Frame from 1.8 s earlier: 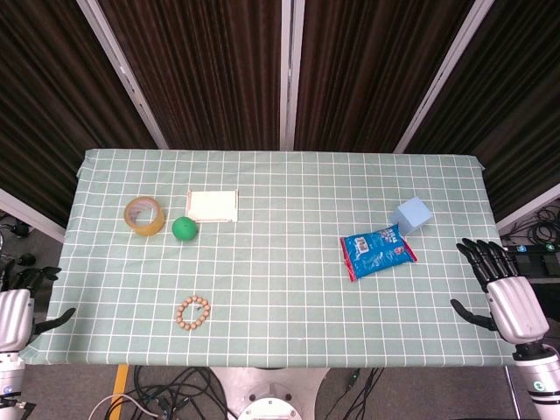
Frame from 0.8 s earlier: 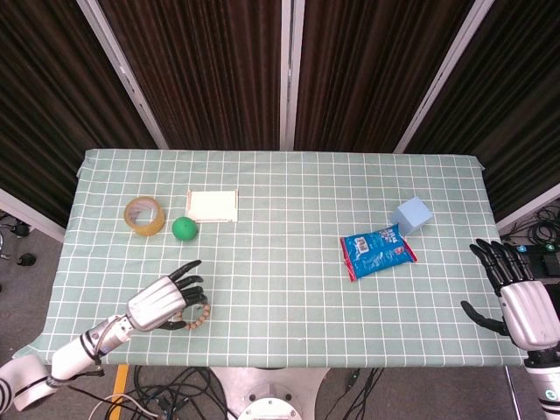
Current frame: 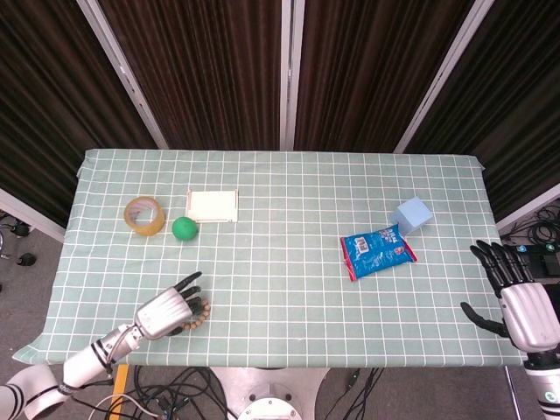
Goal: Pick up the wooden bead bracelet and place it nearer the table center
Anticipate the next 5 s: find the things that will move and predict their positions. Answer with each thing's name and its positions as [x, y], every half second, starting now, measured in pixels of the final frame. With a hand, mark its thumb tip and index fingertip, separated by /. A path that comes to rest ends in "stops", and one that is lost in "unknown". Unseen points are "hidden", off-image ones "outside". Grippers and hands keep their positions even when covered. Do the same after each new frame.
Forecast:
wooden bead bracelet: [193, 312] [194, 312] [196, 310] [198, 300] [196, 292] [191, 269] [186, 256] [179, 260] [183, 251] [180, 249] [183, 254]
left robot hand: [185, 327]/[204, 309] [188, 327]/[205, 311] [192, 324]/[202, 312] [190, 313]/[197, 304] [188, 296]/[189, 290] [186, 270]/[196, 268] [182, 253]/[202, 254] [177, 247]/[202, 253] [178, 244]/[199, 252] [175, 248]/[199, 252] [180, 249]/[201, 267]

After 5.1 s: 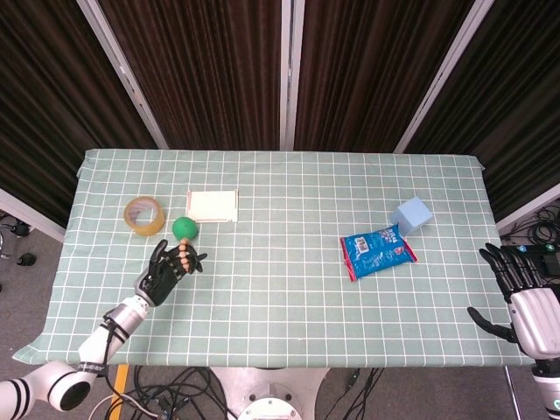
wooden bead bracelet: [185, 255] [198, 261] [200, 266] [201, 267] [202, 265] [203, 264] [204, 264] [204, 264] [206, 264] [207, 262] [205, 255]
left robot hand: [181, 249]/[202, 270] [190, 254]/[204, 281] [192, 255]/[206, 286] [193, 257]/[206, 287] [193, 257]/[206, 286] [194, 257]/[207, 287] [198, 257]/[207, 288] [200, 258]/[208, 288] [200, 258]/[213, 285] [201, 256]/[221, 275] [201, 254]/[224, 268]

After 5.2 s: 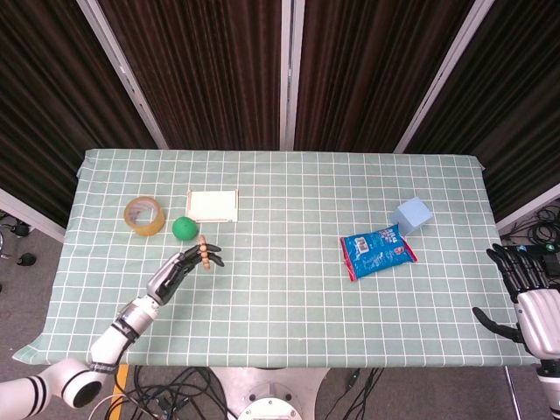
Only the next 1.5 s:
wooden bead bracelet: [204, 252] [214, 260] [237, 280] [239, 279]
left robot hand: [200, 253]/[223, 266] [197, 276]/[216, 258] [200, 283]/[209, 250] [137, 283]/[129, 235]

